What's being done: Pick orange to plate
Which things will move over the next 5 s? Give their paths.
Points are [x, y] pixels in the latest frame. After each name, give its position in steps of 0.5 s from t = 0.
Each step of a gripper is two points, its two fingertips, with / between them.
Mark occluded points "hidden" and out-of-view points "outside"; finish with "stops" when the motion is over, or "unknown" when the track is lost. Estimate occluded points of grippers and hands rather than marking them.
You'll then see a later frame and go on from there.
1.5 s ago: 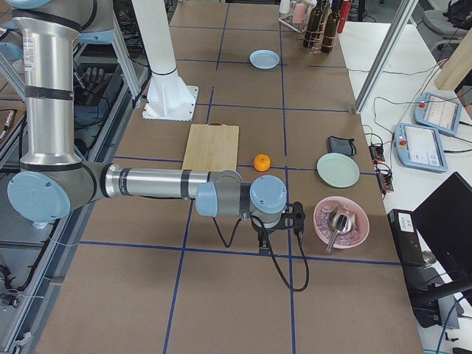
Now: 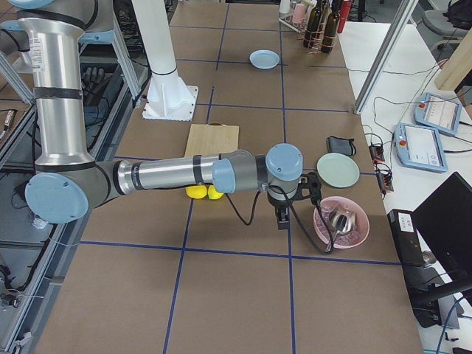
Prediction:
light blue plate: [264, 59] [264, 59] [264, 59] [264, 59] [264, 60] [264, 59] [269, 64] [275, 73] hidden hidden hidden
robot's left gripper: [276, 2]/[272, 7] [271, 24]/[271, 30] [266, 36]/[267, 43] [263, 44]/[264, 51] [262, 48]/[263, 53] [263, 50]/[263, 50] [268, 39]/[268, 39] [273, 55]/[273, 55] [265, 81]/[266, 81] [260, 90]/[260, 91] [262, 84]/[267, 87]
robot's right gripper: [285, 189]/[289, 214] [288, 175]/[291, 200] [287, 168]/[289, 192] [288, 166]/[289, 189] [288, 165]/[289, 189] [288, 163]/[289, 187] [288, 161]/[289, 185] [284, 152]/[284, 175] [280, 139]/[279, 159] [278, 130]/[277, 149] [275, 131]/[274, 149]

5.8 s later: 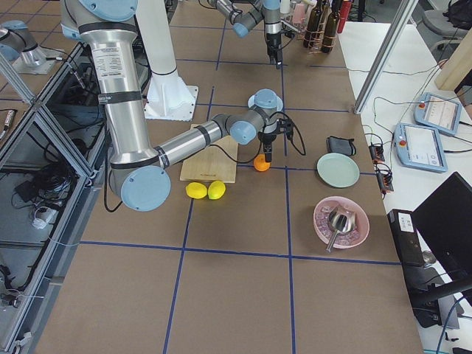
orange: [262, 162] [262, 162] [262, 162] [263, 156] [265, 138] [267, 119] [267, 110] [265, 106] stops
robot's left gripper: [273, 61]/[279, 66] [274, 58]/[280, 63] [275, 57]/[280, 62] [274, 56]/[279, 61] [275, 50]/[278, 56] [274, 37]/[273, 44] [270, 33]/[267, 40] [271, 25]/[268, 34] [272, 17]/[269, 25] [273, 12]/[270, 20] outside/[270, 7]
robot's right gripper: [266, 147]/[268, 163] [263, 151]/[265, 166] [259, 155]/[261, 170] [259, 156]/[261, 169] [264, 137]/[266, 149] [265, 112]/[265, 124] [268, 100]/[269, 110] [267, 96]/[267, 106] [265, 92]/[266, 104] [273, 88]/[272, 101] [272, 100]/[275, 113]

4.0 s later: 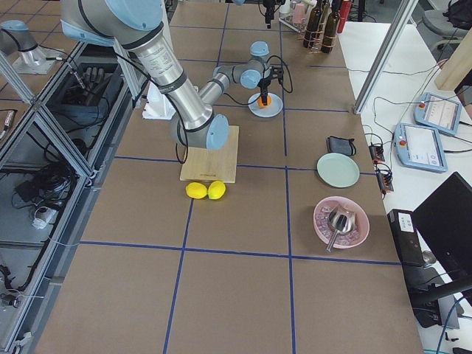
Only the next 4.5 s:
robot's left gripper: [272, 17]/[269, 25] [273, 12]/[270, 20] outside/[270, 7] outside outside stops
robot's right gripper: [265, 92]/[266, 104] [273, 88]/[272, 101] [272, 100]/[275, 113] [275, 128]/[281, 144] [274, 172]/[283, 193] [270, 213]/[278, 239] [260, 232]/[265, 259] [259, 235]/[261, 262] stops

